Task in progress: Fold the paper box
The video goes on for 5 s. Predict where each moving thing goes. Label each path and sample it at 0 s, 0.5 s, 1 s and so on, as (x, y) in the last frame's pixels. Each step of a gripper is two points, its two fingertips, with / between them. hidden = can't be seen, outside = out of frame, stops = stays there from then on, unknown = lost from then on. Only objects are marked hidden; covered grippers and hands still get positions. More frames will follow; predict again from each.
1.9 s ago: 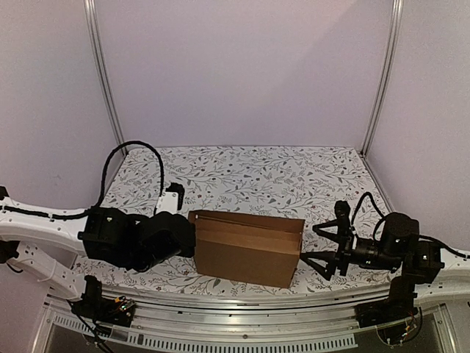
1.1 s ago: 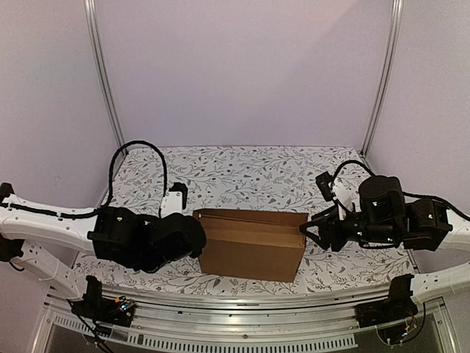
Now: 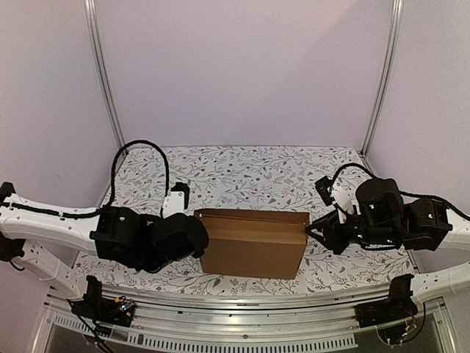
robot's left gripper: (197, 230)/(197, 230) (197, 230)/(197, 230) (196, 230)/(196, 230) (196, 230)/(196, 230) (196, 230)/(196, 230) (194, 234)/(210, 236) (182, 260)/(201, 267) (179, 206)/(201, 217) (208, 219)/(208, 219) (204, 234)/(204, 234) (203, 234)/(203, 234)
robot's right gripper: (306, 230)/(312, 225) (306, 234)/(306, 234) (302, 238)/(303, 238) (296, 206)/(308, 196) (251, 202)/(251, 202) (247, 214)/(247, 214) (250, 220)/(250, 220) (249, 220)/(249, 220) (248, 221)/(248, 221) (248, 222)/(248, 222) (290, 197)/(290, 197)

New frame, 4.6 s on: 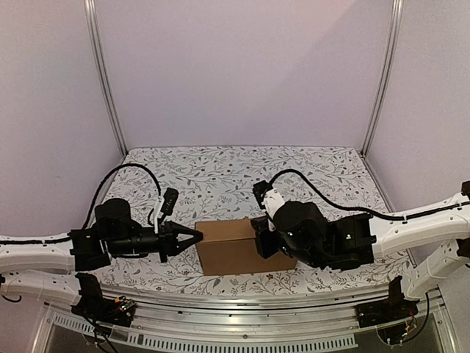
brown cardboard box: (248, 245) (253, 245) (255, 244) (254, 244) (253, 243) (247, 235) (240, 225) (243, 222) (252, 222) (259, 224) (253, 232)
robot's left gripper: (202, 235)/(202, 235) (205, 233)/(205, 233) (207, 231)/(207, 231) (205, 220)/(205, 220) (211, 193)/(211, 193) (226, 210)/(226, 210) (225, 210)/(225, 210) (228, 212)/(228, 212) (237, 209)/(237, 209) (245, 207)/(245, 207) (222, 205)/(223, 205)
robot's right gripper: (253, 221)/(253, 221) (297, 203)/(297, 203) (305, 225)/(305, 225) (300, 216)/(300, 216) (265, 266)/(265, 266) (268, 259)/(268, 259) (255, 232)/(255, 232) (247, 230)/(247, 230) (252, 233)/(252, 233) (284, 233)/(284, 233) (292, 229)/(292, 229)

